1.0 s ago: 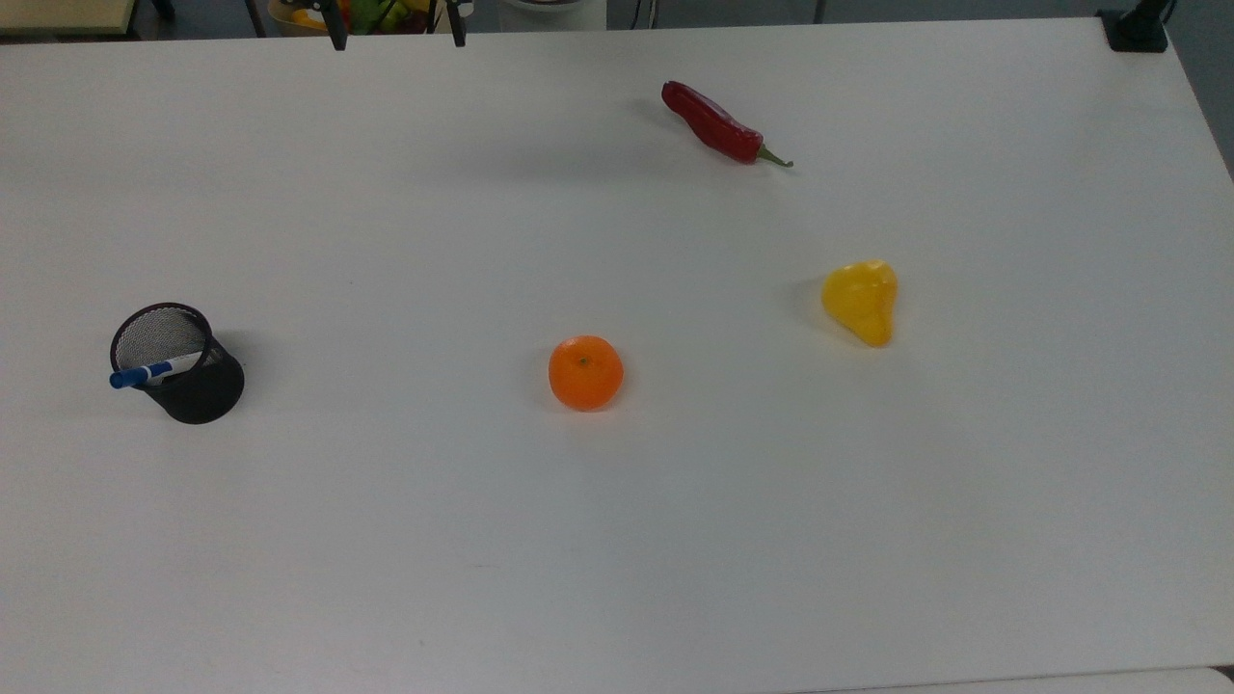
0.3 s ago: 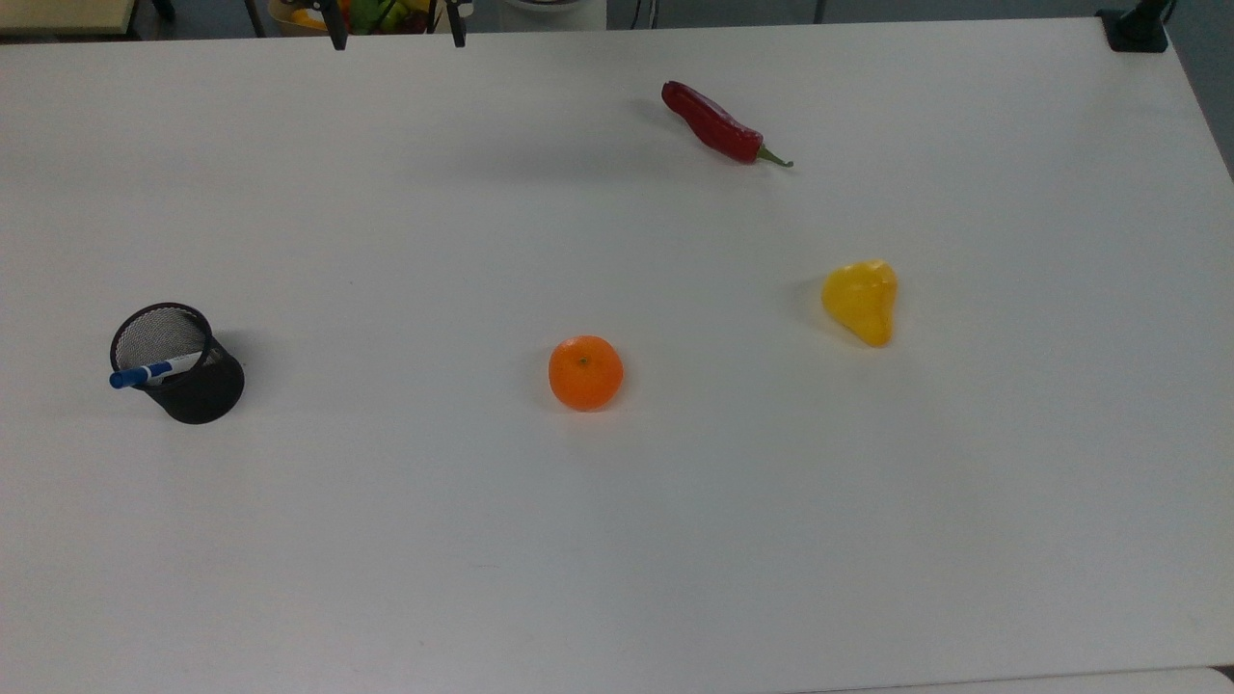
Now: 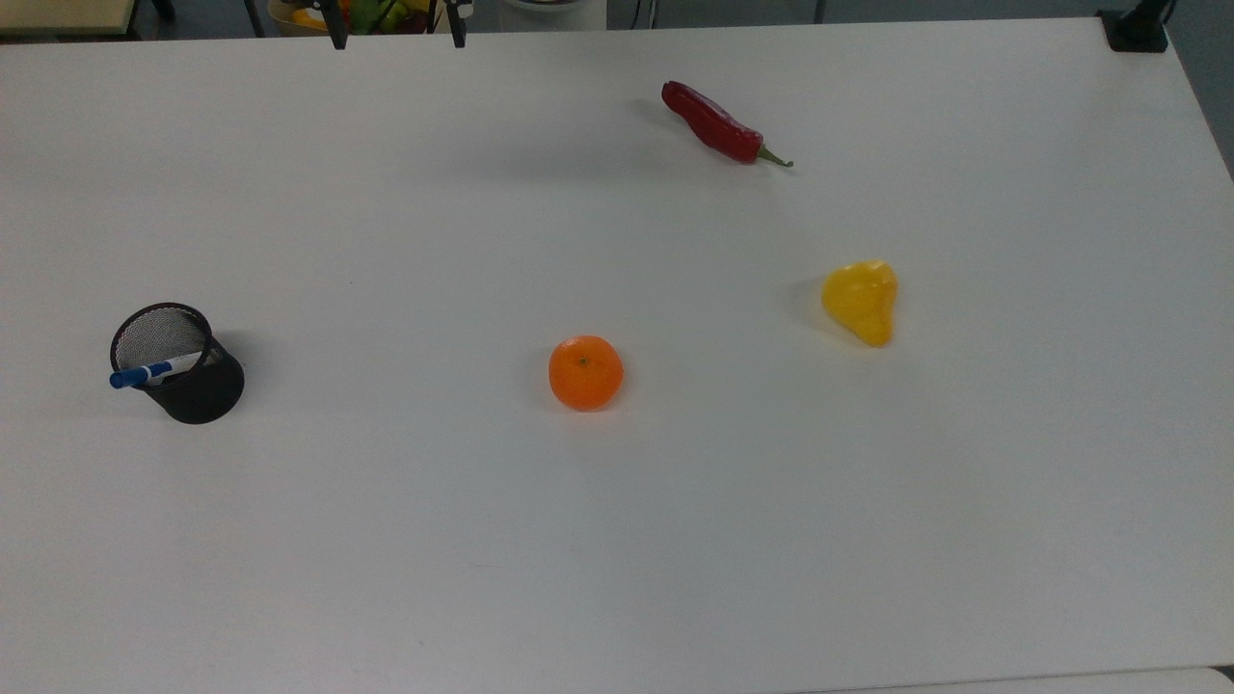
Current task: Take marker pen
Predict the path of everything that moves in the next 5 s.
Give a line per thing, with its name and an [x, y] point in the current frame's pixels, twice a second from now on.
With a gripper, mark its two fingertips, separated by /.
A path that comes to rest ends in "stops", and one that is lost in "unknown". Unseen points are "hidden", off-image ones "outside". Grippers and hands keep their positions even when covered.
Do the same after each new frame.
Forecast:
blue and white marker pen: [170, 366] [170, 366] [170, 366] [170, 366] [170, 366] [170, 366] [170, 366] [170, 366] [164, 366] [156, 363] [83, 321]
gripper: [348, 48]/[455, 45] [323, 68]/[434, 68] [216, 129]/[329, 140] [118, 165]/[227, 188] [65, 243]/[153, 271] [84, 305]/[153, 329] [86, 346]/[151, 370] [88, 378]/[151, 402] [104, 397]/[132, 409] [106, 401]/[122, 407] [28, 352]/[45, 360]

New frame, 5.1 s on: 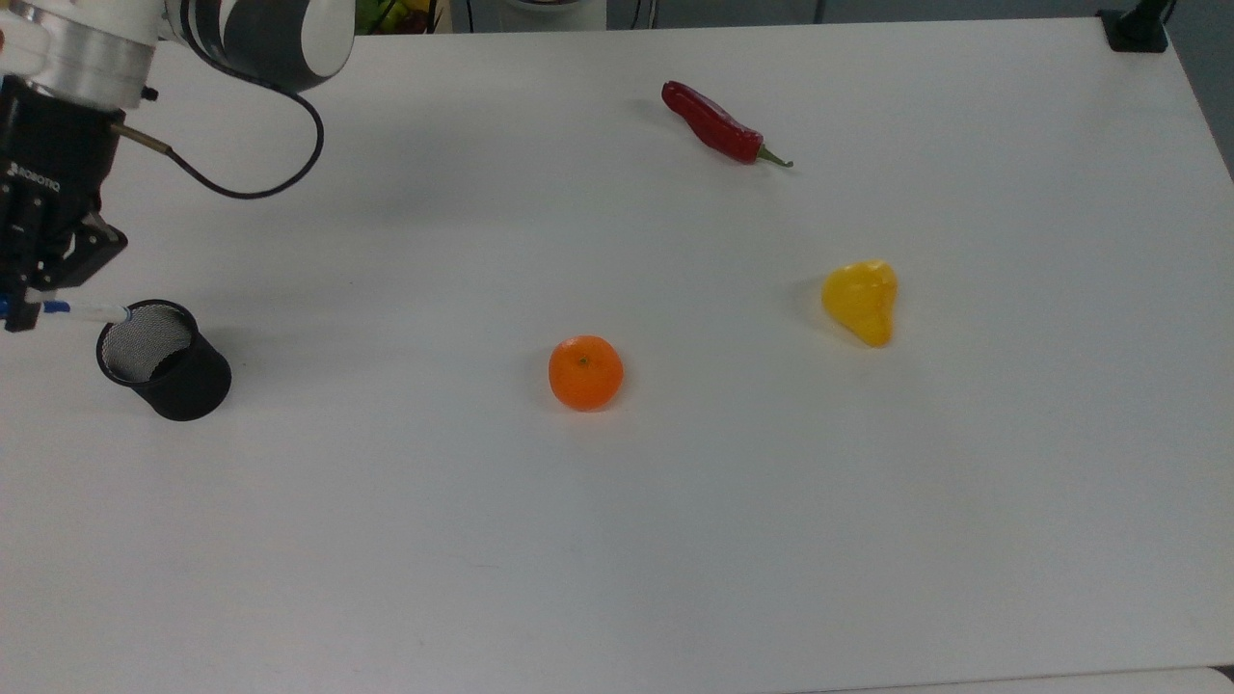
blue and white marker pen: [62, 308] [116, 234] [286, 173] [444, 146] [529, 175] [556, 230] [553, 254] [553, 264] stops
gripper: outside/[11, 328] [19, 234]/[37, 241] [238, 195]/[257, 198] [438, 184]/[456, 184] [527, 235]/[543, 234] [558, 293]/[573, 292] [551, 320]/[566, 319] [537, 323]/[578, 320] [501, 313]/[585, 310] [438, 186]/[534, 186] [427, 11]/[527, 20]

